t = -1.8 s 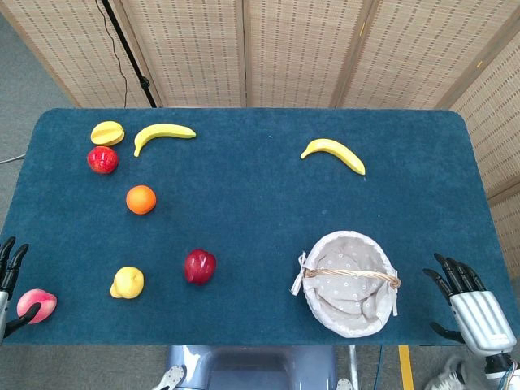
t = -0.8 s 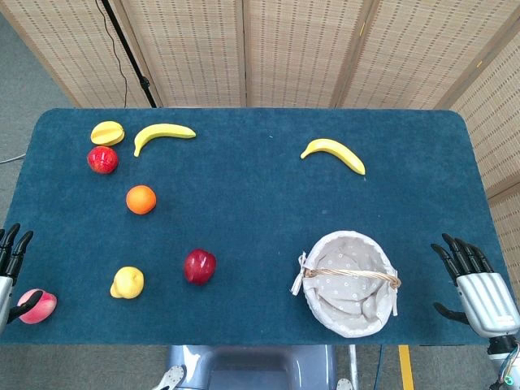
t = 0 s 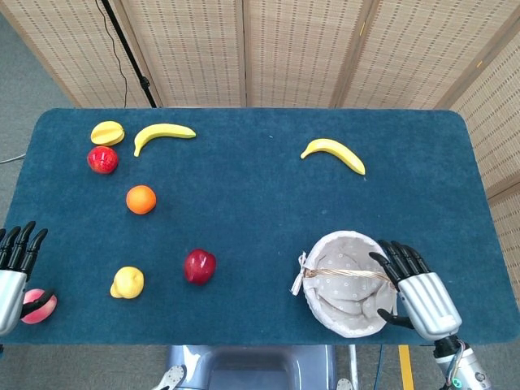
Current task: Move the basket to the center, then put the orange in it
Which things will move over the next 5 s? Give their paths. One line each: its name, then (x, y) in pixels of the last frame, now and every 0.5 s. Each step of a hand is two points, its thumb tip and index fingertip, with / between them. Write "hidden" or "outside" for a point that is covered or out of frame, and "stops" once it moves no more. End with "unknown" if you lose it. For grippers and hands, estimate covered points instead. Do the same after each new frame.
cloth-lined wicker basket: (349, 284) (349, 284) (337, 279) (321, 270) (308, 259) (285, 250) (267, 243) (263, 237) (251, 213) (256, 213) (253, 202)
left robot hand: (53, 291)/(46, 230) (56, 288)/(47, 227) (55, 289)/(46, 228) (56, 288)/(47, 229) (52, 287)/(41, 228) (43, 289)/(30, 230) (38, 291)/(21, 232) (41, 289)/(26, 230) (45, 286)/(32, 227) stops
right robot hand: (378, 310)/(370, 253) (341, 305)/(331, 253) (336, 286)/(335, 253) (331, 266)/(339, 249) (307, 252)/(314, 236) (275, 237)/(282, 222) (250, 223)/(256, 210) (244, 207)/(250, 194) (245, 191)/(253, 177) (251, 188)/(260, 174) (249, 187)/(259, 174)

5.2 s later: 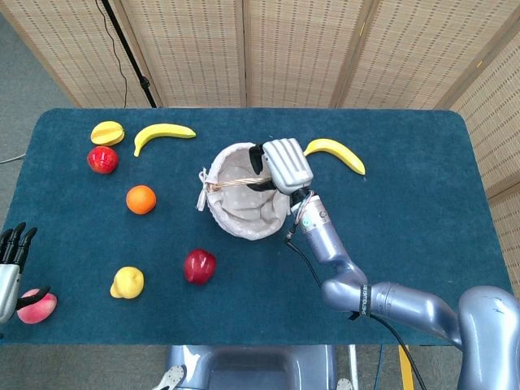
cloth-lined wicker basket: (248, 191) (264, 229) stops
left robot hand: (50, 287)/(36, 228) (47, 288)/(33, 229) (51, 288)/(38, 230) (57, 290)/(45, 232) (45, 295)/(33, 235) (42, 273)/(30, 212) (63, 244)/(52, 184) (91, 228)/(83, 172) (119, 220)/(115, 167) (135, 221)/(135, 174) (141, 219)/(142, 184)
right robot hand: (247, 186)/(258, 172) (267, 222)/(251, 168) (290, 255)/(264, 203) (307, 228)/(286, 180) (390, 251)/(382, 204) (457, 284)/(460, 240) (500, 310)/(512, 267) (506, 327)/(518, 285) (509, 340)/(518, 298) (506, 346)/(518, 305) outside

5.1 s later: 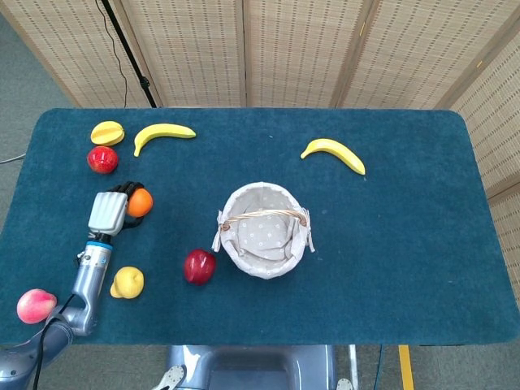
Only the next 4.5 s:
orange: (138, 202) (154, 216) (150, 243) (176, 253) (214, 255) (243, 255) (252, 245) (271, 216) (258, 217) (257, 218)
left robot hand: (142, 219)/(143, 186) (158, 232)/(162, 198) (152, 261)/(162, 223) (174, 269)/(191, 236) (210, 268)/(229, 239) (237, 267)/(260, 241) (242, 265)/(266, 238) (227, 266)/(253, 232) (154, 263)/(175, 215) (69, 279)/(58, 220)
right robot hand: outside (509, 362)/(518, 323) (497, 355)/(513, 319) (490, 355)/(505, 320) (488, 356)/(502, 322) (485, 359)/(500, 324) (487, 362)/(502, 328) (484, 359)/(497, 324) (474, 349)/(485, 312) (456, 328)/(461, 287)

